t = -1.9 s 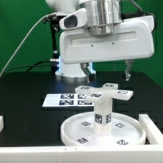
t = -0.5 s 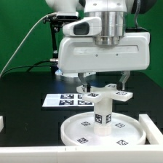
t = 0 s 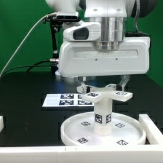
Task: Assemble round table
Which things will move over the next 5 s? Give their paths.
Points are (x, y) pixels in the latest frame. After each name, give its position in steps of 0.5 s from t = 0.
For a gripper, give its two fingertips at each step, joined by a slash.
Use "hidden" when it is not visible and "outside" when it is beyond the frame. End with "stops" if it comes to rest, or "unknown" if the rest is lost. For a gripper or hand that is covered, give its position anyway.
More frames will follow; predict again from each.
gripper: (89, 94)/(117, 93) (94, 94)/(113, 93) (95, 93)/(112, 95) (98, 92)/(109, 96) (101, 91)/(106, 96) (102, 90)/(107, 96) (98, 81)/(118, 84) (95, 84)/(123, 83) (91, 86)/(119, 83) (89, 87)/(117, 85) (92, 94)/(119, 92)

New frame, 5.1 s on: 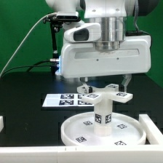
gripper: (92, 95)/(119, 92) (93, 95)/(115, 94) (94, 95)/(114, 95) (96, 94)/(112, 96) (100, 93)/(108, 98) (101, 87)/(114, 93) (96, 87)/(122, 89) (93, 88)/(121, 87) (93, 85)/(119, 81) (94, 87)/(114, 82) (94, 90)/(113, 86)

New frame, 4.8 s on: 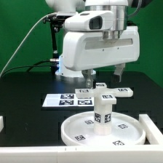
gripper: (94, 88)/(114, 83) (95, 92)/(113, 87) (98, 90)/(115, 86) (95, 91)/(112, 86) (96, 91)/(112, 87) (94, 94)/(110, 89) (97, 93)/(107, 90) (95, 92)/(111, 91) (95, 91)/(113, 93) (95, 90)/(112, 93) (100, 89)/(108, 94)

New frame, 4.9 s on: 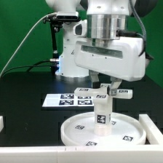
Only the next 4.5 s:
gripper: (99, 89)/(109, 94) (102, 88)/(109, 93) (99, 78)/(122, 81) (96, 81)/(124, 81) (93, 84)/(121, 82) (88, 89)/(116, 88) (91, 95)/(118, 93) (94, 95)/(113, 94) (94, 95)/(114, 95) (95, 94)/(113, 96)

